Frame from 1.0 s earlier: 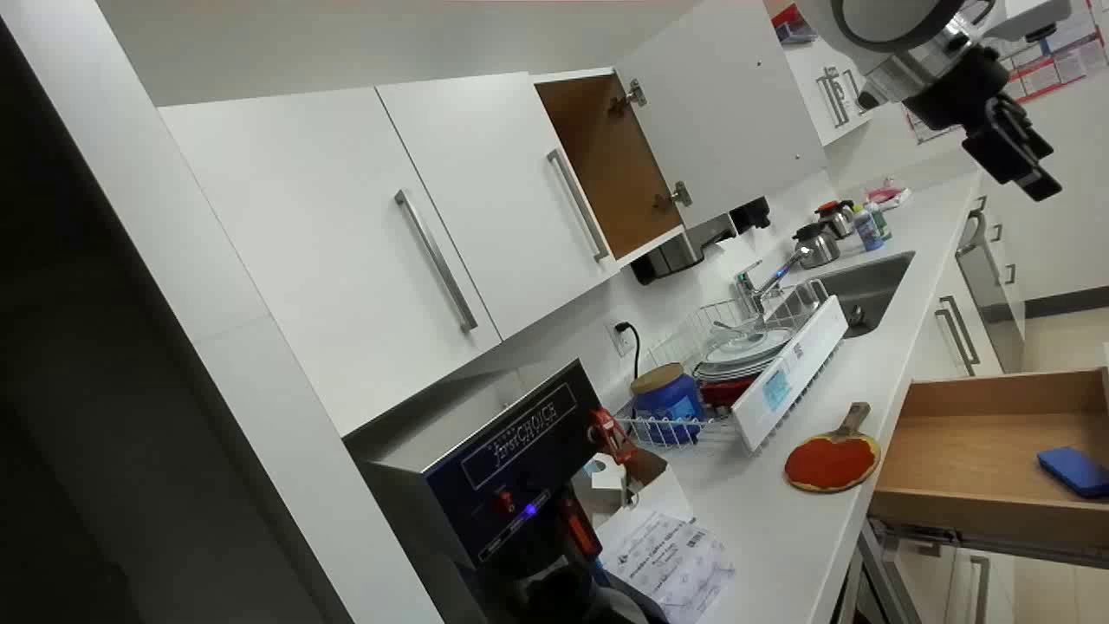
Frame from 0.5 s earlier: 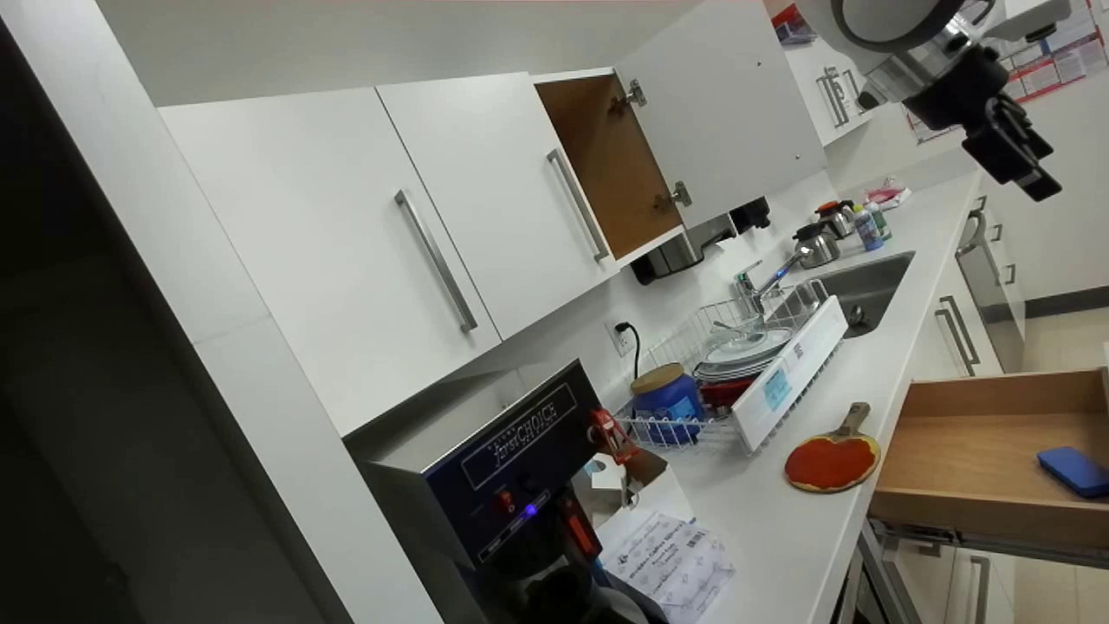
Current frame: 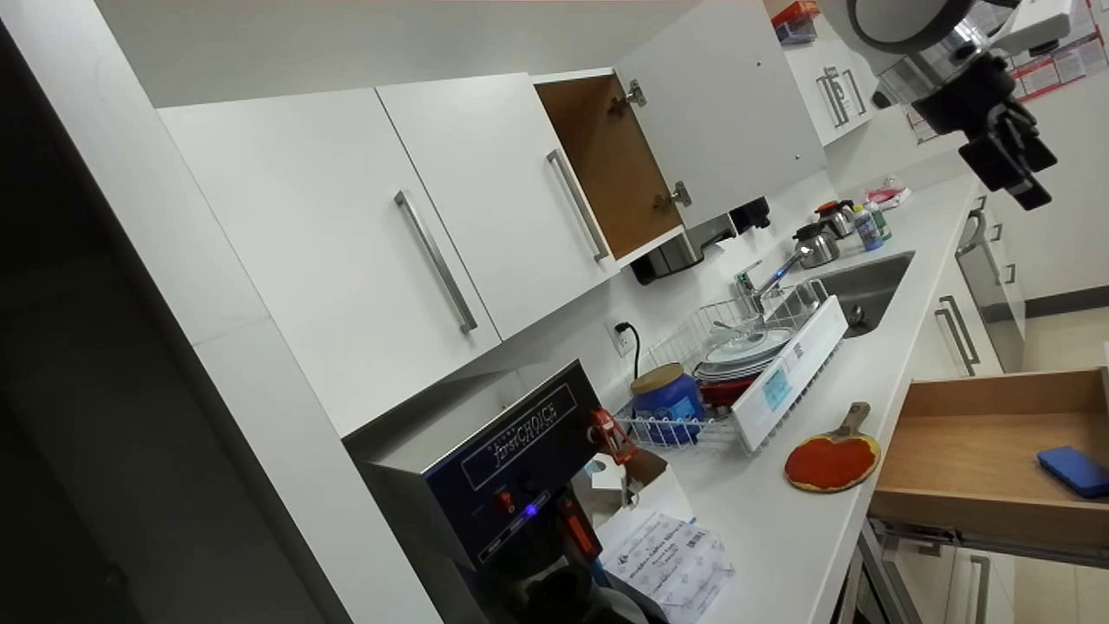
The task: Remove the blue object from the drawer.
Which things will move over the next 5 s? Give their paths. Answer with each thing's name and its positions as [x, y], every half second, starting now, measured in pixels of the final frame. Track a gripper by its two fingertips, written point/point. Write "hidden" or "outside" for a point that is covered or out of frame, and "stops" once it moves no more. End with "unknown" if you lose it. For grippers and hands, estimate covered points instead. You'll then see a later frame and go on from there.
gripper: [1038, 171]/[1034, 205] [1021, 213]/[989, 248] [1016, 270]/[960, 299] [1029, 291]/[968, 318] [1020, 316]/[955, 336] [1055, 365]/[985, 380] [1088, 392]/[1016, 404] [1084, 393]/[1013, 406] [1076, 409]/[1009, 423] [1080, 427]/[1017, 443] [1089, 446]/[1028, 462]

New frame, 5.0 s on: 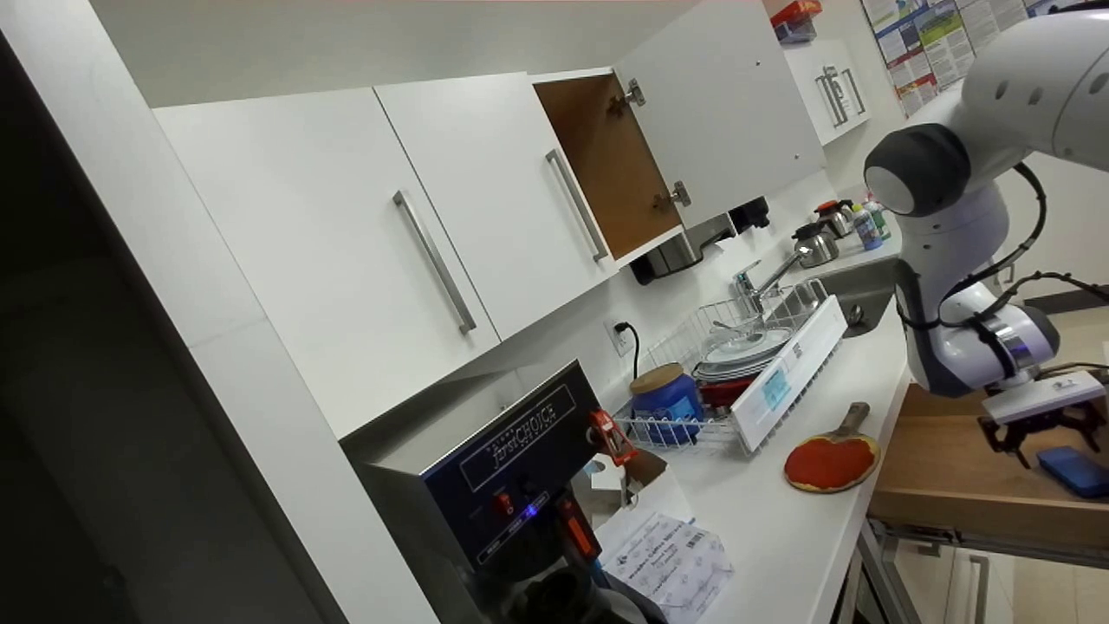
blue sponge: [1076, 471] [1076, 471] [1068, 471] [1072, 464] [1066, 437] [1037, 403] [973, 384] [871, 391] [814, 407] [800, 437] [799, 473]
gripper: [1089, 446]/[1028, 462] [1091, 457]/[1032, 473] [1076, 462]/[1038, 473] [1081, 457]/[1042, 468] [1082, 421]/[1040, 431] [1053, 385]/[1010, 394] [986, 367]/[945, 375] [868, 377]/[833, 384] [814, 392]/[783, 401] [796, 421]/[770, 433] [792, 455]/[770, 470]

